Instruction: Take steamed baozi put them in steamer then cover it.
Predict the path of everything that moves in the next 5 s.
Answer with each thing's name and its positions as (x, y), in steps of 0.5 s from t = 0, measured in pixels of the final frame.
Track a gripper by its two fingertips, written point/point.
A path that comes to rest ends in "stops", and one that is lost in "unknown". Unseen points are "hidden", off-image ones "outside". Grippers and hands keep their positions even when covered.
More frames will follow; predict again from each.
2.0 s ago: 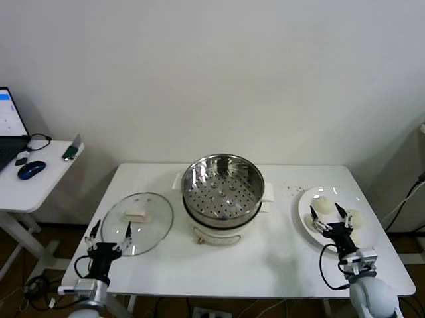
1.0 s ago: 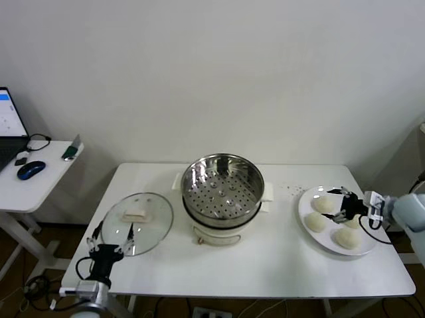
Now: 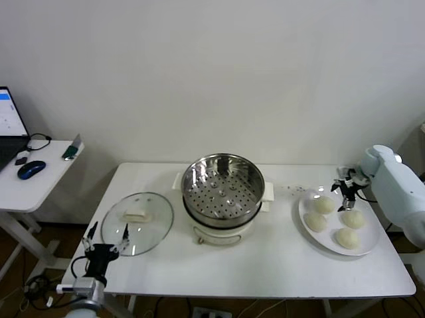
white baozi: (324, 205) (324, 205) (323, 204) (322, 200) (316, 181) (282, 149) (241, 152) (224, 169) (222, 176) stops
robot's left gripper: (96, 221)/(125, 223) (97, 222)/(126, 224) (97, 222)/(126, 224) (97, 224)/(126, 226) (95, 226)/(125, 228) (97, 229)/(127, 232) (99, 233)/(129, 236) (99, 238)/(128, 240) (100, 243)/(130, 245) (100, 243)/(129, 245) (101, 239)/(131, 242)
robot's right gripper: (332, 194)/(338, 214) (325, 197)/(331, 216) (325, 198)/(330, 214) (324, 196)/(329, 212) (314, 170)/(321, 186) (270, 136)/(283, 150) (227, 150)/(245, 157) (215, 170)/(234, 172) (211, 175)/(234, 176) (219, 163)/(242, 166) (261, 150)/(280, 166)

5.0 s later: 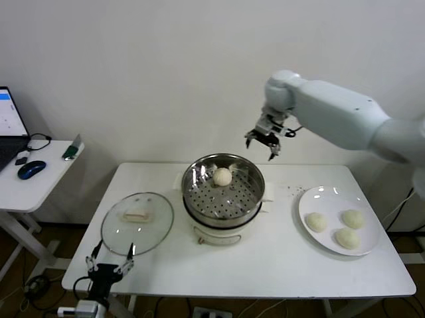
white baozi: (315, 222) (315, 222) (315, 222) (316, 221) (316, 221) (314, 202) (278, 155) (229, 155) (209, 179) (204, 190) (202, 193)
robot's left gripper: (101, 239)/(131, 242) (101, 240)/(131, 243) (99, 243)/(129, 246) (99, 245)/(129, 247) (98, 246)/(127, 248) (99, 245)/(129, 247) (109, 241)/(138, 245) (112, 238)/(142, 243) stops
robot's right gripper: (261, 150)/(280, 166) (308, 183)/(318, 203) (319, 205)/(328, 226) (316, 213)/(323, 234) (316, 214)/(323, 231) (311, 188)/(317, 205) (270, 140)/(274, 157) (223, 151)/(227, 168) (208, 176)/(212, 193) (203, 184)/(208, 202) (207, 179)/(212, 199)

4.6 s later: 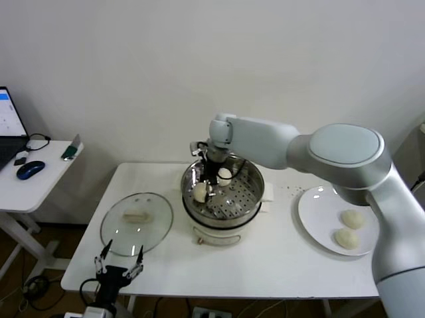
white baozi: (347, 238) (347, 238) (347, 238) (347, 238) (347, 238) (347, 238) (344, 231) (336, 214) (307, 178) (260, 171) (232, 193)
robot's left gripper: (111, 239)/(141, 244) (112, 239)/(141, 244) (114, 239)/(143, 245) (114, 241)/(143, 247) (116, 245)/(146, 251) (115, 247)/(144, 252) (116, 248)/(145, 253) (116, 249)/(145, 255) (118, 251)/(147, 257) (118, 253)/(147, 259) (116, 254)/(145, 260)
robot's right gripper: (204, 183)/(209, 202) (211, 176)/(217, 195) (262, 166)/(270, 187) (326, 194)/(336, 217) (347, 219)/(358, 242) (346, 228)/(357, 250) (344, 229)/(354, 249) (335, 216)/(347, 234) (297, 167)/(316, 180) (243, 168)/(266, 170) (221, 200)/(243, 196)

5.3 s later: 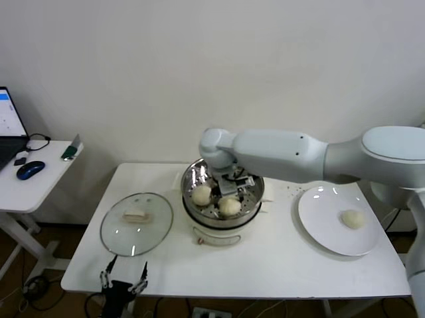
white baozi: (353, 219) (353, 219) (353, 219) (353, 219) (353, 219) (353, 219) (353, 219) (353, 219) (353, 219) (322, 193) (290, 167)
robot's right gripper: (221, 209)/(243, 204) (219, 211)/(244, 206) (229, 177)/(254, 178) (282, 160)/(298, 178) (335, 184)/(344, 205) (357, 202)/(364, 224) (356, 209)/(362, 230) (354, 211)/(360, 231) (354, 212)/(359, 229) (348, 194)/(354, 210) (306, 142)/(311, 159)

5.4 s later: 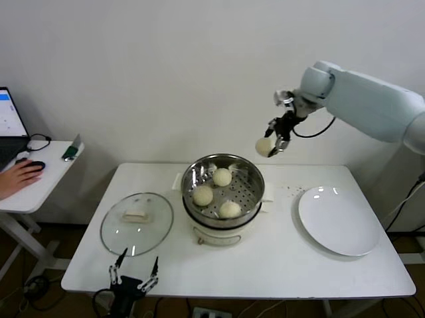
white baozi: (266, 146) (256, 161) (247, 176) (241, 186) stops
robot's left gripper: (127, 248)/(156, 255) (127, 245)/(156, 253) (125, 244)/(155, 251) (126, 244)/(155, 251) (126, 244)/(155, 252) (123, 243)/(152, 251) (118, 240)/(149, 246) (114, 232)/(145, 239) (112, 218)/(136, 233) (129, 208)/(138, 225) (136, 202)/(139, 219)
robot's right gripper: (267, 141)/(271, 158) (248, 171)/(251, 188) (242, 180)/(246, 196) (244, 176)/(248, 195) (247, 170)/(251, 189) (254, 148)/(254, 169) (276, 140)/(265, 160) (294, 144)/(276, 158) (321, 166)/(299, 171) (337, 193)/(314, 196) (343, 204)/(319, 206)

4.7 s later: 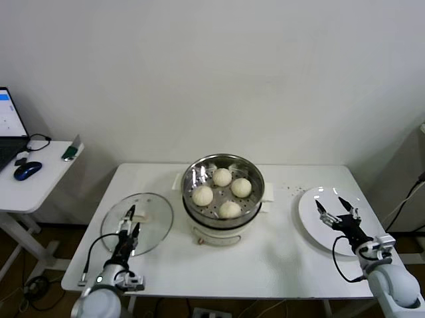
glass lid with white handle: (137, 224) (137, 224) (137, 224) (136, 222) (128, 218) (119, 207) (132, 190) (177, 179) (215, 180) (224, 184) (223, 186)
robot's left gripper: (134, 206)/(139, 223) (136, 201)/(138, 217) (135, 196)/(137, 211) (138, 197)/(139, 206) (134, 199)/(134, 201) (120, 188)/(120, 189) (125, 163)/(125, 164) (174, 150)/(174, 152) (216, 154)/(217, 156) (226, 157)/(226, 159) (225, 159)/(225, 161)
robot's right gripper: (339, 198)/(316, 201) (345, 205)/(321, 208) (343, 209)/(319, 211) (339, 209)/(315, 213) (340, 209)/(316, 212) (342, 204)/(319, 208) (340, 199)/(316, 204) (338, 197)/(315, 202) (342, 199)/(318, 203) stops

